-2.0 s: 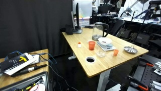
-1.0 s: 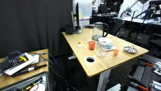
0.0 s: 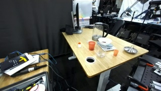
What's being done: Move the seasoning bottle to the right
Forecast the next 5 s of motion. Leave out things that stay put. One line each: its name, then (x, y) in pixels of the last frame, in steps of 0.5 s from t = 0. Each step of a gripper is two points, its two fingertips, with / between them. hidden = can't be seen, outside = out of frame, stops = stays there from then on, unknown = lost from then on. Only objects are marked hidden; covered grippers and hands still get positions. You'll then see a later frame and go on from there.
small white seasoning bottle with red cap: (80, 45) (80, 45) (80, 45) (80, 45) (80, 45) (80, 45) (80, 45) (80, 45) (80, 45) (79, 45) (79, 40)
black two-finger gripper: (102, 15)/(111, 14) (88, 20)/(96, 19) (80, 23)/(88, 21) (81, 24)/(88, 21) (79, 33)/(85, 30) (77, 39)/(84, 35) (76, 42)/(83, 39) (76, 44)/(82, 41) (77, 45)/(82, 42) (78, 44)/(81, 43) (77, 39)/(80, 38)

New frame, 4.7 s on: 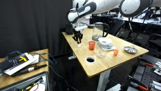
small white seasoning bottle with red cap: (79, 44) (78, 37) (81, 29) (86, 28) (89, 28) (92, 28) (96, 28) (103, 30) (104, 30) (109, 30) (114, 33)
black two-finger gripper: (78, 44)/(80, 42) (77, 36)/(79, 34) (80, 28)/(82, 27) (84, 26)/(87, 26) (88, 26)/(91, 25) (90, 26)/(93, 25) (94, 26)/(97, 25) (100, 28)/(104, 27) (102, 28)/(105, 27) (108, 28)/(111, 28) (112, 31)/(115, 30)

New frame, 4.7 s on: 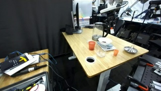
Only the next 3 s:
small white seasoning bottle with red cap: (112, 30) (114, 34) (117, 38) (117, 40) (116, 40) (117, 43) (117, 43)
black two-finger gripper: (110, 29)/(113, 28) (113, 32)/(115, 31) (115, 36)/(117, 35) (115, 38)/(117, 38) (116, 39)/(117, 38) (117, 42)/(118, 41) (116, 41)/(119, 41)

